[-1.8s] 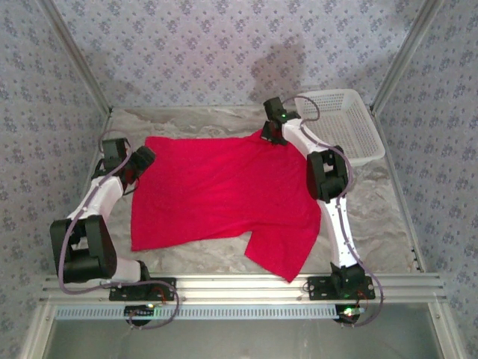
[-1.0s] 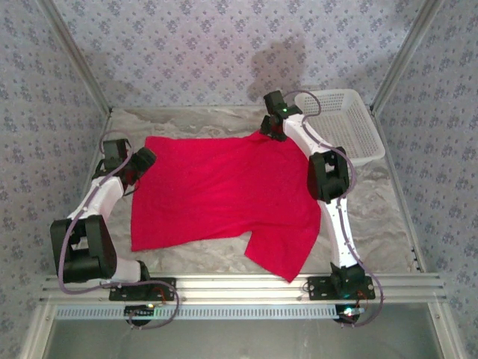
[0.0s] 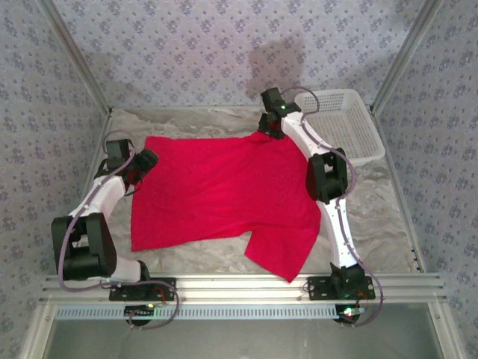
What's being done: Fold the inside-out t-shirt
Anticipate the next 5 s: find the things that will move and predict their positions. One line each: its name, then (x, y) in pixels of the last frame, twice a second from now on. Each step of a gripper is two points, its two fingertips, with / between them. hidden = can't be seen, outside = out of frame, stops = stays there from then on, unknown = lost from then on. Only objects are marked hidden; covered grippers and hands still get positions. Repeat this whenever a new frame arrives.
robot's right gripper: (265, 130)/(273, 133) (266, 134)/(272, 137) (266, 138)/(274, 141) (271, 141)/(271, 141) (270, 135)/(270, 135) (266, 136)/(274, 140) (266, 139)/(273, 142) (270, 140)/(271, 140) (269, 116)/(269, 116) (256, 134)/(269, 137) (260, 141)/(271, 145)

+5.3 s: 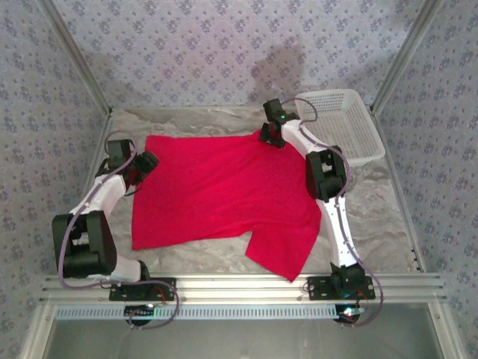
red t-shirt: (231, 193) (232, 192) (232, 192) (232, 192) (232, 192) (232, 192) (232, 192) (233, 190) (233, 190) (230, 180) (227, 172)
robot's left gripper: (143, 172)/(153, 161) (143, 172)/(153, 161) (143, 172)/(153, 161) (143, 172)/(153, 161) (143, 171)/(153, 161) (143, 171)/(153, 161) (144, 171)/(153, 161) (145, 172)/(154, 162) (154, 175)/(163, 165) (157, 152)/(165, 143) (154, 148)/(162, 137)
robot's right gripper: (265, 138)/(274, 142) (268, 138)/(274, 140) (268, 137)/(274, 139) (272, 137)/(276, 138) (273, 139)/(275, 140) (274, 138)/(274, 138) (270, 129)/(270, 129) (258, 89)/(269, 95) (258, 128)/(271, 134) (258, 125)/(270, 132) (260, 115)/(271, 123)

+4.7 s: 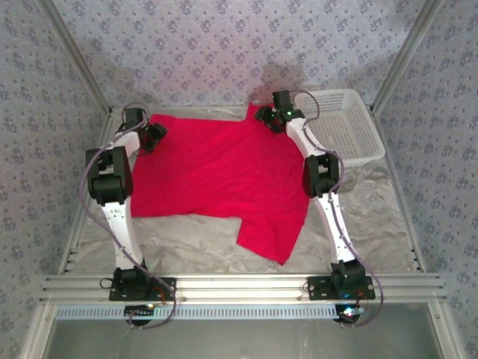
robot's left gripper: (157, 143)/(164, 134) (143, 152)/(152, 141) (122, 206)/(129, 194) (129, 211)/(134, 202) (131, 203)/(131, 203) (130, 203)/(130, 203) (122, 198)/(122, 198) (128, 212)/(134, 201) (136, 230)/(142, 220) (140, 231)/(141, 228) (129, 213)/(129, 213)
robot's right gripper: (259, 116)/(269, 124) (260, 124)/(273, 133) (269, 192)/(285, 193) (281, 205)/(298, 207) (282, 244)/(293, 244) (282, 256)/(292, 257) (297, 247)/(297, 247) (304, 247)/(304, 247) (304, 232)/(304, 232) (303, 232)/(303, 232) (310, 234)/(310, 234)

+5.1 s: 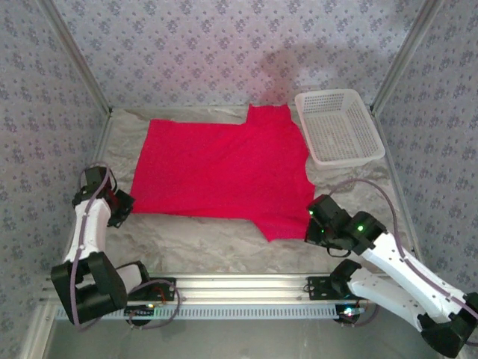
red t-shirt: (230, 171) (229, 166) (225, 156) (225, 156) (225, 156) (227, 166) (230, 178) stops
robot's left gripper: (128, 212)/(128, 212) (131, 195)/(131, 195) (135, 164)/(135, 164) (138, 162)/(145, 157) (157, 181)/(164, 173) (143, 190)/(147, 181) (136, 205)/(141, 197) (145, 202)/(152, 195) (145, 200)/(152, 193) (145, 200)/(152, 193) (151, 195)/(158, 188)
robot's right gripper: (313, 235)/(313, 235) (305, 206)/(305, 206) (305, 157)/(305, 157) (291, 143)/(294, 144) (279, 175)/(282, 175) (291, 195)/(291, 196) (303, 216)/(303, 216) (283, 203)/(295, 205) (271, 208)/(282, 210) (269, 182)/(269, 182) (258, 168)/(270, 166)

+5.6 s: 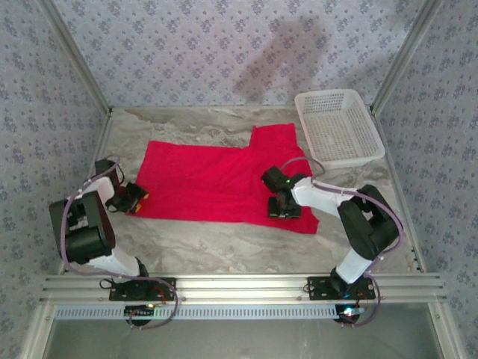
red t-shirt: (229, 182) (227, 193) (227, 193) (227, 193) (223, 193) (218, 193) (219, 193) (218, 191) (217, 194) (216, 201) (216, 204)
robot's left gripper: (140, 206)/(146, 198) (131, 194)/(138, 183) (133, 151)/(141, 142) (145, 150)/(153, 144) (147, 156)/(147, 156) (139, 160)/(139, 160) (140, 156)/(140, 156) (138, 151)/(138, 151) (132, 160)/(132, 160) (127, 181)/(127, 181) (129, 200)/(130, 199)
robot's right gripper: (274, 215)/(288, 215) (268, 192)/(286, 192) (271, 137)/(285, 140) (280, 132)/(295, 136) (276, 140)/(291, 143) (267, 129)/(284, 133) (272, 132)/(277, 133) (275, 120)/(275, 120) (282, 134)/(282, 134) (301, 165)/(301, 165) (302, 195)/(303, 195)

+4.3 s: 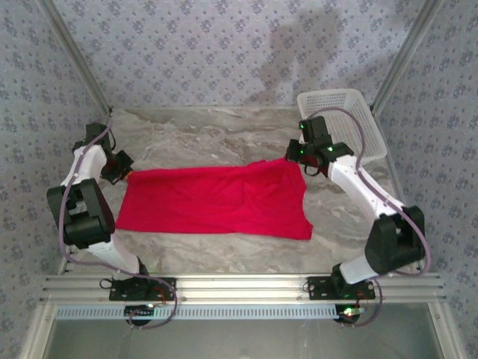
red t-shirt: (216, 200) (216, 204) (216, 205) (216, 205) (216, 205) (216, 205) (216, 204) (216, 203) (216, 203) (223, 204) (232, 204)
robot's left gripper: (128, 173)/(128, 173) (129, 189)/(129, 189) (121, 201)/(129, 192) (141, 184)/(150, 177) (142, 185)/(150, 178) (145, 186)/(153, 179) (154, 192)/(161, 186) (150, 189)/(157, 182) (145, 182)/(152, 175) (145, 185)/(152, 178) (163, 190)/(168, 184)
robot's right gripper: (292, 151)/(292, 151) (304, 178)/(304, 178) (295, 199)/(305, 201) (259, 183)/(273, 183) (262, 184)/(262, 184) (249, 224)/(263, 222) (261, 188)/(276, 191) (271, 192)/(291, 195) (286, 206)/(307, 208) (296, 205)/(296, 205) (310, 198)/(310, 198)

